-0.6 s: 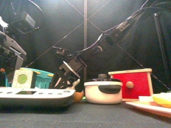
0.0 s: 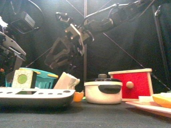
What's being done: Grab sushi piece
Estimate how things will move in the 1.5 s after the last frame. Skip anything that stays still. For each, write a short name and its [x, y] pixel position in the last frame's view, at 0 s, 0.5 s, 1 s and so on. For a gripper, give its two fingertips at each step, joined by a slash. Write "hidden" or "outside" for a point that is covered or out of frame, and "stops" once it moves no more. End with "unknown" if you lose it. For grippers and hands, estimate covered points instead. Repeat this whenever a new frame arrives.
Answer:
right gripper: [46, 64]/[51, 68] [37, 59]/[44, 65] [27, 71]/[36, 75] [26, 75]/[33, 77]

